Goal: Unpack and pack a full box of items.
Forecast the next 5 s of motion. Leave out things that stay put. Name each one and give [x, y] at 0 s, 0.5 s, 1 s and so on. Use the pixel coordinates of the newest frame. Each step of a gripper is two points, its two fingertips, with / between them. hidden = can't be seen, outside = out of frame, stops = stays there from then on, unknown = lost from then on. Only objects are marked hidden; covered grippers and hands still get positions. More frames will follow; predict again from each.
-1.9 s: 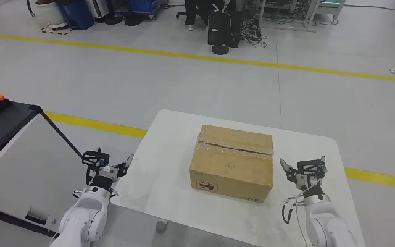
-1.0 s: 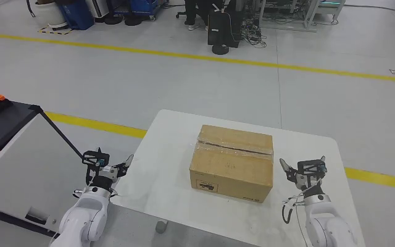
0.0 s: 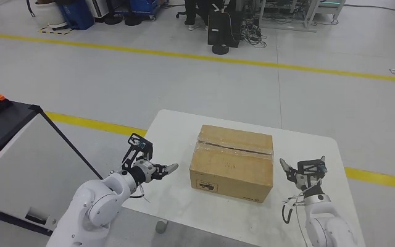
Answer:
clear packing tape strip: [235, 149] [235, 149] [235, 149] [235, 149] [235, 149] [235, 149] [235, 149] [235, 149] [235, 149] [235, 149] [243, 148]
left gripper: [149, 151]/[178, 164] [162, 145]/[187, 158] [176, 139]/[197, 152] [185, 136]/[204, 149] [187, 137]/[205, 149] [186, 134]/[205, 144] [186, 133]/[204, 140] [189, 134]/[201, 141] [193, 136]/[199, 143] [195, 140]/[196, 142] [214, 136]/[215, 139]

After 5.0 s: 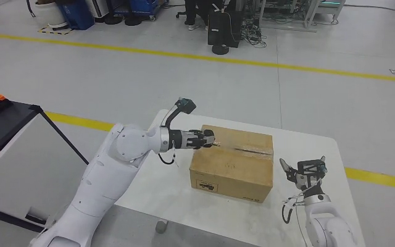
clear packing tape strip: [243, 148] [248, 143] [250, 141] [250, 141] [250, 141] [250, 141] [256, 139] [262, 136] [277, 137] [297, 146] [303, 158]
left gripper: [214, 136]/[215, 139] [225, 130]/[226, 133] [230, 128]/[231, 131] [230, 128]/[231, 131] [230, 128]/[231, 131] [230, 128]/[231, 131] [225, 125]/[234, 134] [220, 122]/[237, 136] [217, 120]/[239, 138] stops
right gripper: [280, 159]/[324, 156] [280, 159]/[324, 156] [265, 165]/[308, 158] [243, 165]/[286, 157] [236, 151]/[277, 143] [231, 148]/[264, 138] [250, 145]/[271, 139] [269, 142]/[279, 139] [290, 141]/[293, 141] [305, 151]/[308, 150] [310, 164]/[318, 167]

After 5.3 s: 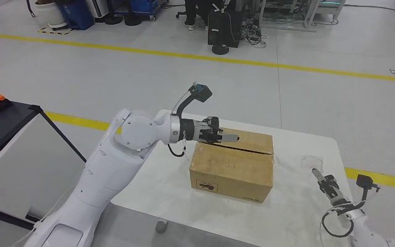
clear packing tape strip: [305, 164] [308, 171] [295, 165] [281, 155] stops
left gripper: [217, 120]/[239, 138] [217, 120]/[239, 138] [217, 120]/[239, 138] [217, 120]/[239, 138] [217, 120]/[239, 138] [203, 117]/[224, 131] [186, 114]/[207, 123] [181, 113]/[202, 120] [180, 118]/[198, 121] [178, 130]/[196, 124] [178, 139]/[197, 125]
right gripper: [313, 169]/[328, 177] [333, 173]/[348, 185] [358, 178]/[372, 193] [345, 178]/[365, 183] [318, 178]/[340, 171] [304, 182]/[315, 172] [298, 179]/[304, 169] [298, 176]/[304, 165] [295, 172]/[303, 161] [287, 166]/[295, 154] [278, 164]/[282, 150]

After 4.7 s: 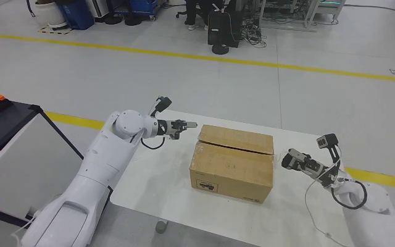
left gripper: [178, 136]/[197, 125] [178, 141]/[197, 125] [184, 146]/[202, 129] [186, 144]/[204, 127] [185, 140]/[202, 123] [183, 138]/[200, 120] [184, 136]/[201, 119] [185, 135]/[201, 117] [184, 136]/[201, 119] [184, 131]/[200, 114] [184, 131]/[200, 114]
right gripper: [283, 164]/[289, 150] [275, 164]/[277, 150] [274, 166]/[278, 154] [272, 172]/[276, 160] [268, 183]/[270, 172] [271, 185]/[275, 175] [287, 169]/[296, 159] [293, 157]/[312, 146] [274, 162]/[307, 148] [267, 161]/[301, 146] [265, 153]/[300, 139]

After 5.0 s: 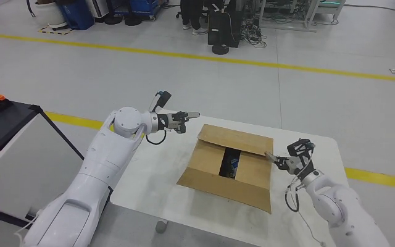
right gripper: [265, 153]/[300, 139] [265, 156]/[299, 139] [263, 152]/[298, 134] [261, 136]/[297, 125] [263, 143]/[296, 130] [264, 151]/[296, 136] [262, 152]/[297, 132] [259, 155]/[291, 128] [258, 155]/[286, 127] [256, 154]/[280, 126] [254, 154]/[275, 125]

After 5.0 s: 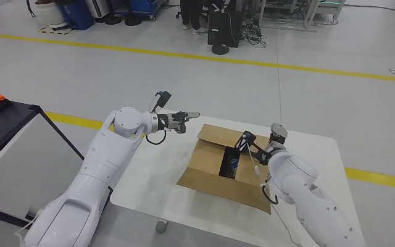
brown cardboard box: [230, 166] [230, 165] [230, 162] [230, 158] stops
left gripper: [184, 131]/[200, 114] [184, 131]/[200, 114] [184, 131]/[200, 114] [184, 131]/[200, 114] [184, 131]/[200, 114] [184, 131]/[200, 114] [178, 130]/[193, 112] [169, 129]/[180, 109] [160, 128]/[168, 106] [157, 128]/[164, 106] [157, 128]/[164, 106]
right gripper: [254, 154]/[275, 125] [255, 144]/[281, 118] [258, 131]/[288, 108] [261, 122]/[290, 101] [260, 123]/[286, 101] [259, 124]/[282, 101] [255, 134]/[276, 108] [248, 151]/[269, 121] [241, 168]/[262, 133] [236, 161]/[254, 133] [243, 144]/[238, 129]

